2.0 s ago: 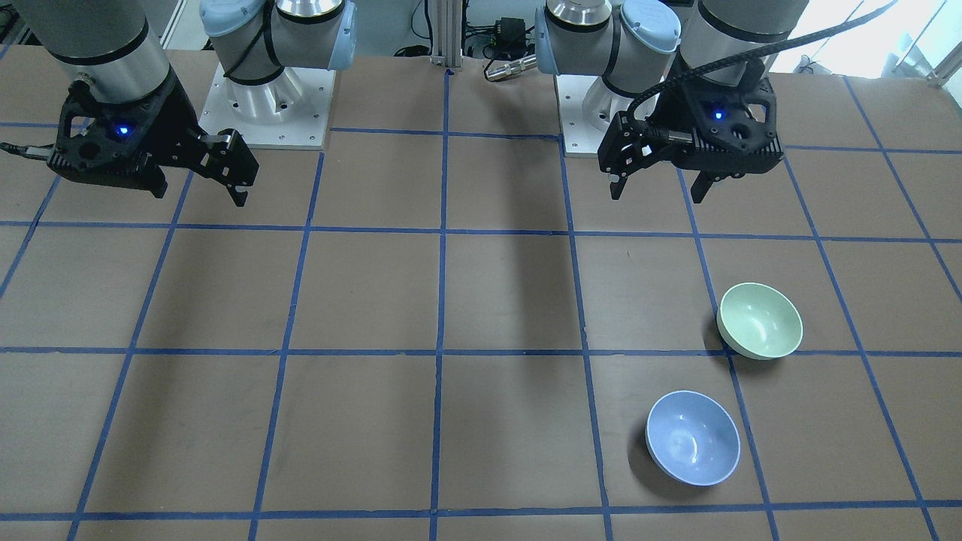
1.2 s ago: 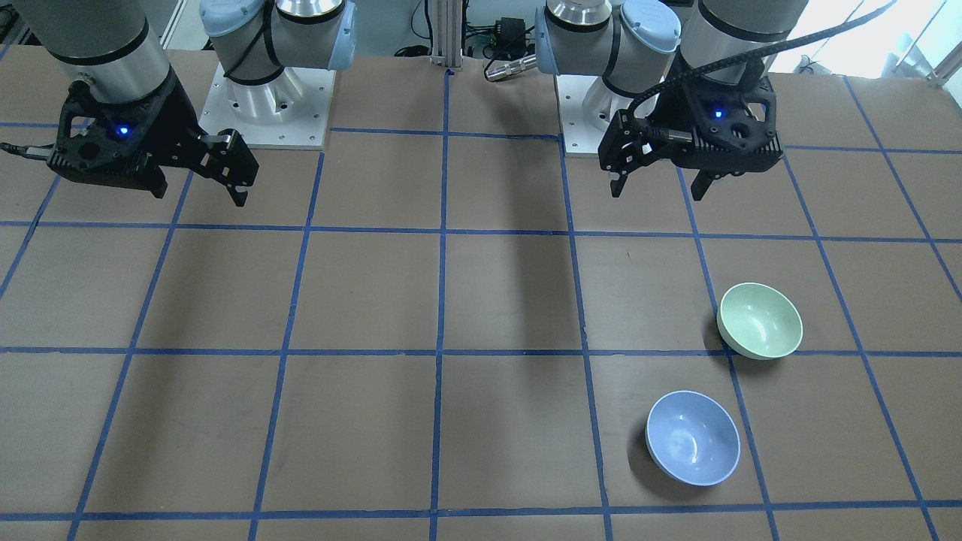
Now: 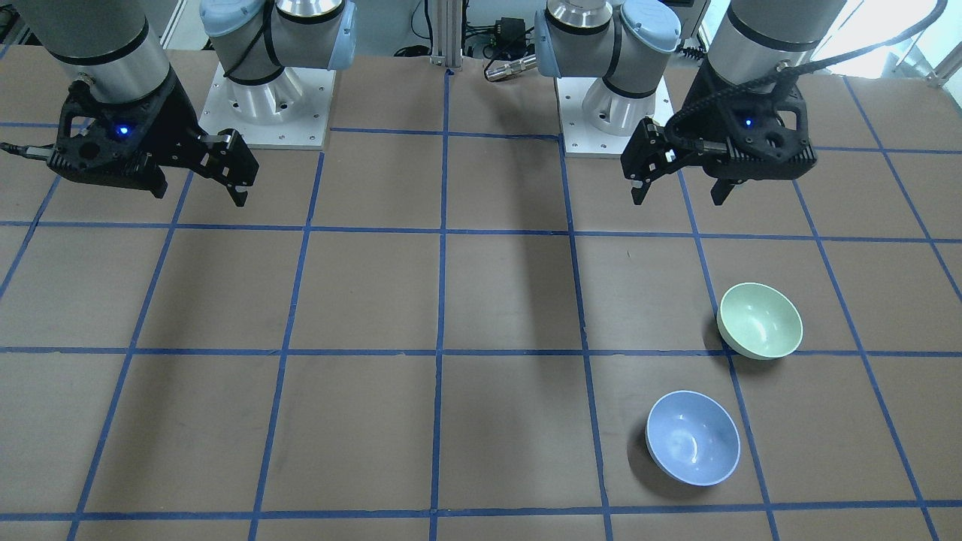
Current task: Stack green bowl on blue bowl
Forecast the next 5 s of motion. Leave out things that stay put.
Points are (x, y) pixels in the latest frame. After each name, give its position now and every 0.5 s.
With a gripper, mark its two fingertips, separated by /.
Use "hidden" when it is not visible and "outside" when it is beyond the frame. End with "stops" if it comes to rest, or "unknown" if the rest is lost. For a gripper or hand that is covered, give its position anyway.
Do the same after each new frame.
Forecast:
robot's left gripper: (709, 202)/(637, 202) (766, 224)/(697, 223) (808, 252)/(746, 248) (829, 283)/(773, 280) (835, 304)/(786, 300) (823, 319)/(778, 315) (802, 322)/(760, 319) (794, 325)/(753, 322) (789, 327)/(752, 324) (777, 328)/(757, 326) (772, 327)/(764, 327)

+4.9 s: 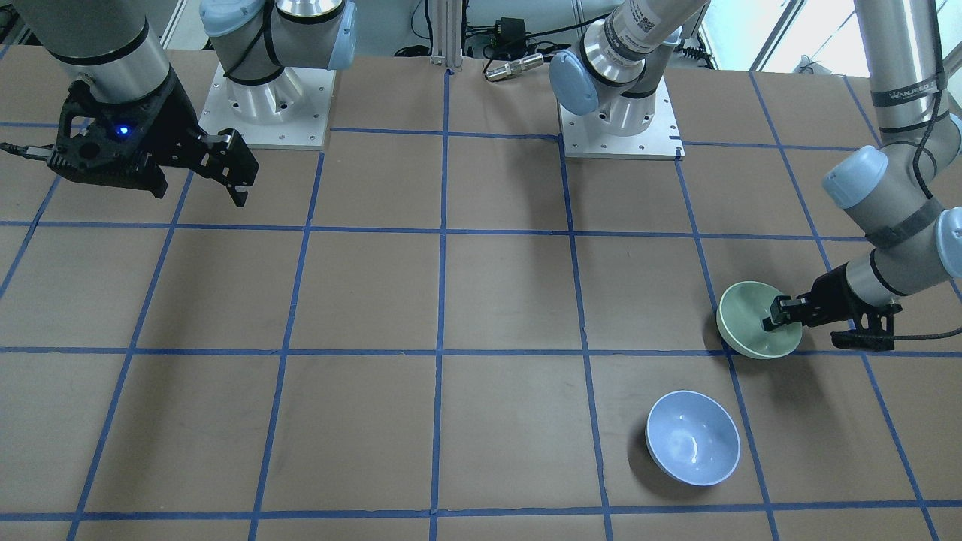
green bowl: (759, 319) (762, 318) (765, 317) (767, 317) (772, 316) (783, 313) (791, 321) (799, 331) (775, 359) (749, 388) (746, 415)
robot's left gripper: (772, 328)/(763, 327) (772, 327)/(765, 326) (777, 325)/(770, 325) (779, 325)/(772, 324) (783, 326)/(778, 326) (794, 322)/(789, 321) (816, 323)/(812, 322) (814, 340)/(809, 339) (788, 362)/(783, 362) (762, 389)/(757, 390) (763, 415)/(758, 415)

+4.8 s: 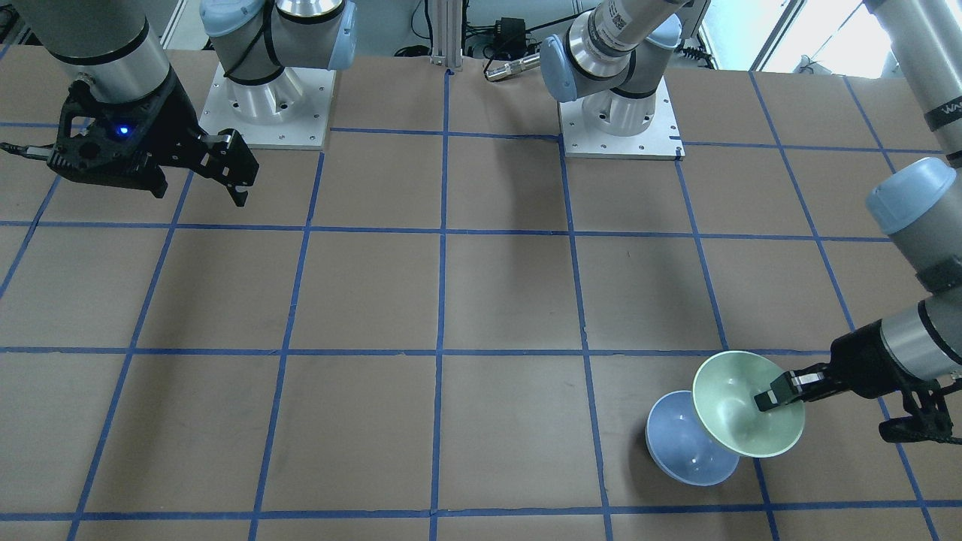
green bowl: (749, 404) (743, 428) (733, 440) (725, 439) (718, 435) (712, 431) (706, 432) (700, 434) stops
robot's left gripper: (762, 404)/(757, 405) (757, 428)/(752, 429) (745, 441)/(741, 441) (736, 440)/(732, 441) (727, 435)/(723, 435) (724, 432)/(720, 432) (729, 428)/(713, 429) (758, 423)/(720, 425) (775, 398)/(726, 400) (751, 349)/(693, 353) (738, 289)/(668, 291)

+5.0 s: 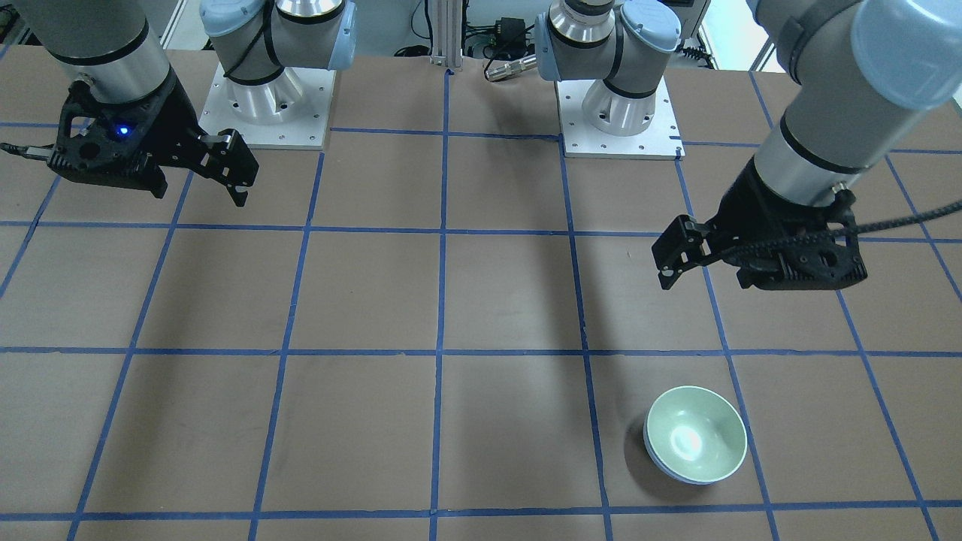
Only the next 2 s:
robot's left gripper: (736, 284)/(665, 285) (732, 222)/(658, 222) (728, 198)/(654, 197) (720, 197)/(648, 195) (719, 197)/(648, 196)

